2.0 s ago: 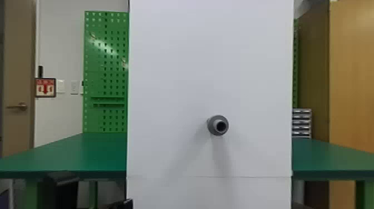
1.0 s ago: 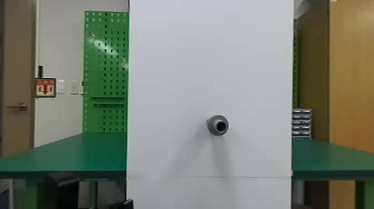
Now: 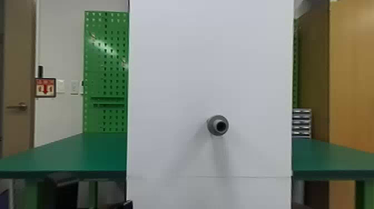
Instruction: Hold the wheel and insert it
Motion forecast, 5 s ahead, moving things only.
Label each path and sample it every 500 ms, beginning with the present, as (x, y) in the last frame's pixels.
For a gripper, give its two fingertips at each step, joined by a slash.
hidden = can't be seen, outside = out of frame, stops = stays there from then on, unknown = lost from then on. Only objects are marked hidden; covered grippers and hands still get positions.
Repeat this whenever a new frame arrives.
gray five-spoke wheel: hidden (226, 208) (227, 208) (230, 208) (230, 191) (231, 169) (234, 149) (238, 138) (239, 130) (239, 129) (235, 130)
robot's left gripper: (138, 200)/outside (138, 201)/outside (138, 202)/outside (139, 202)/outside (142, 203)/outside (144, 204)/outside (147, 205)/outside (151, 205)/outside (154, 205)/outside stops
robot's right gripper: outside outside outside outside (274, 184)/(278, 184) (276, 162)/(281, 162) (280, 142)/(285, 142) (284, 131)/(289, 131) (285, 123)/(290, 123) (285, 123)/(289, 123) (282, 122)/(286, 122)

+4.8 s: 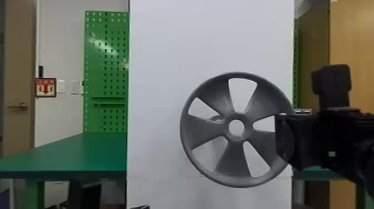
gray five-spoke wheel: (237, 130) (232, 130) (227, 131) (224, 131) stops
robot's right gripper: (283, 123)/(288, 123) (278, 122)/(283, 122) (273, 123)/(278, 122) (268, 122)/(272, 122) (266, 122)/(270, 122) (266, 122)/(271, 122) (266, 122)/(270, 122) (264, 121)/(268, 120) (265, 121)/(269, 120) (263, 120)/(267, 120) (263, 123)/(267, 123)

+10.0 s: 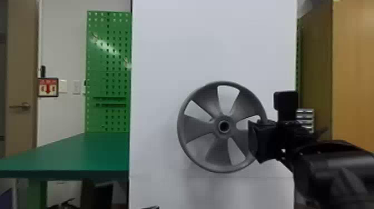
robot's left gripper: (164, 206)/outside (164, 206)/outside (163, 206)/outside (163, 206)/outside (163, 206)/outside (163, 207)/outside (159, 207)/outside (151, 203)/outside (147, 199)/(169, 208) (149, 196)/(171, 206) (150, 196)/(172, 206)
robot's right gripper: (261, 123)/(264, 122) (259, 124)/(263, 124) (256, 124)/(269, 124) (249, 126)/(279, 125) (247, 127)/(280, 126) (246, 124)/(280, 122) (241, 124)/(276, 122) (235, 134)/(271, 132) (232, 165)/(268, 162) (240, 199)/(278, 197) outside

